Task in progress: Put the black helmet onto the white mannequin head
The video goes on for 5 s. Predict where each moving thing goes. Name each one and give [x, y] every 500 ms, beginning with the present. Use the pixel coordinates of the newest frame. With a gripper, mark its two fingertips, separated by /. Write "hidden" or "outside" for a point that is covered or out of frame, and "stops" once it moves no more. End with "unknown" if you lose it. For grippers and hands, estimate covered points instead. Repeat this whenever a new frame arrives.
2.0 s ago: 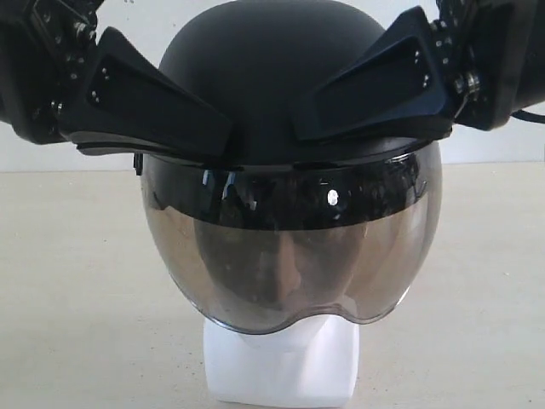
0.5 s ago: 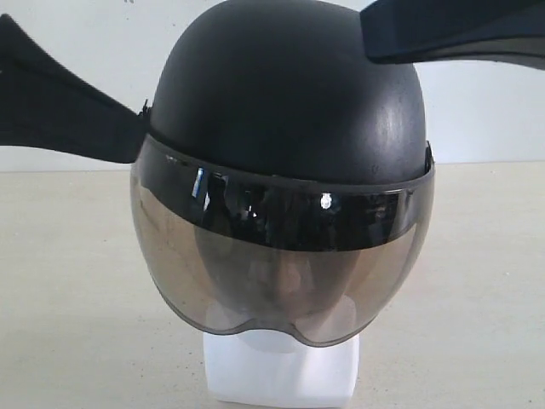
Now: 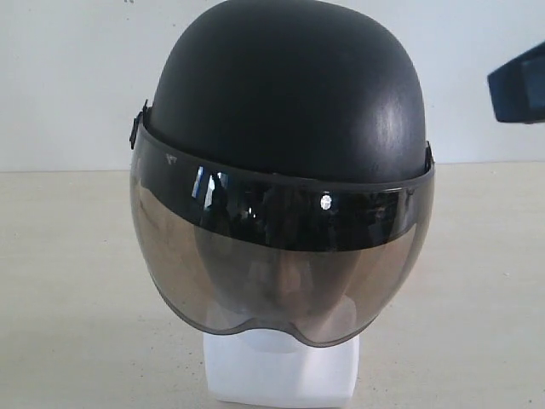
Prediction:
black helmet with tinted visor: [283, 172] [283, 172] [286, 172] [292, 170] [292, 166] [283, 167] stops
left gripper: outside [92, 123]/[88, 137] [138, 111]/[133, 124] [147, 130]/[142, 142] [144, 132]/[137, 145] [124, 90]/[118, 102] [87, 95]/[80, 109] [15, 77]/[9, 94] outside outside outside
right gripper: [492, 95]/[499, 118] [488, 116]/[492, 133] [456, 157]/[460, 172] [441, 134]/[445, 149] [441, 111]/[446, 126] [442, 106]/[447, 121] [464, 89]/[468, 104] [542, 82]/[543, 100] outside outside outside

